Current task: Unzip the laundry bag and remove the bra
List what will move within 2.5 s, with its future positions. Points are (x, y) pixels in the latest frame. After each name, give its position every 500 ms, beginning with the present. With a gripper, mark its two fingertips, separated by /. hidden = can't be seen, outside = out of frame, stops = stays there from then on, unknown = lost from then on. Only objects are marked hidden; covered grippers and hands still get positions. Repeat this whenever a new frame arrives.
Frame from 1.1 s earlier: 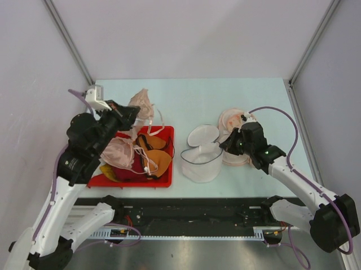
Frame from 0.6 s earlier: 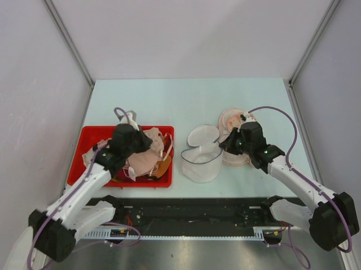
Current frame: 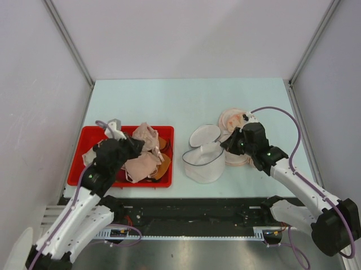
white mesh laundry bag: (204, 155) (204, 155) (210, 153) (226, 139) (205, 120) (204, 115)
robot's left gripper: (143, 141)/(143, 141) (146, 150)/(146, 150) (133, 140)/(149, 135) (125, 129)/(142, 124) (125, 134)/(142, 130) (125, 135)/(143, 131)
robot's right gripper: (222, 144)/(222, 144) (221, 144)/(221, 144) (222, 142)/(222, 142) (227, 114)/(227, 114) (198, 96)/(211, 100) (231, 108)/(248, 115)

